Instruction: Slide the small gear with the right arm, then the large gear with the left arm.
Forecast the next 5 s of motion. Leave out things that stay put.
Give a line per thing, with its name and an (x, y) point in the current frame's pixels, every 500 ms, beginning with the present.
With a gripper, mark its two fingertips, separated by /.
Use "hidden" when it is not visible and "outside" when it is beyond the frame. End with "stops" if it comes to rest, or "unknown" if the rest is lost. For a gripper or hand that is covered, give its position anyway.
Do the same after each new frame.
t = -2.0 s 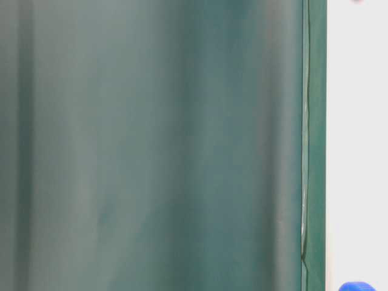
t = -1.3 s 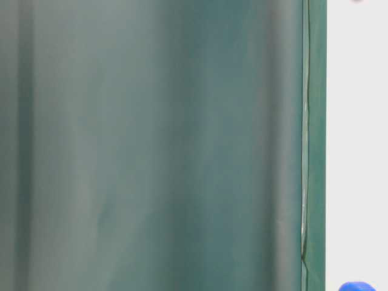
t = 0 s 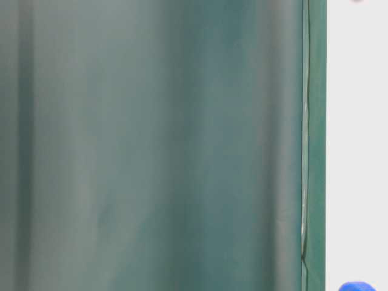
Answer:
small blue gear: hidden hidden hidden hidden (355, 2) (361, 104) (363, 160) (364, 216) (366, 256) (364, 156) (362, 55)
right gripper: outside outside outside outside outside (343, 103)/(341, 106) (344, 161)/(342, 164) (346, 219)/(343, 222) (347, 261)/(344, 263) (346, 157)/(344, 159) (344, 56)/(341, 59)

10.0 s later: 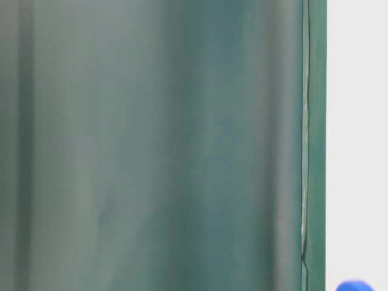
large blue gear: (358, 290) (353, 184) (357, 62) (359, 32) (361, 52) (361, 153) (359, 273) (359, 290) stops
left gripper: outside (333, 181)/(335, 184) (337, 59)/(338, 62) (339, 27)/(340, 30) (340, 48)/(341, 51) (341, 152)/(342, 155) (339, 261)/(341, 265) outside outside outside outside

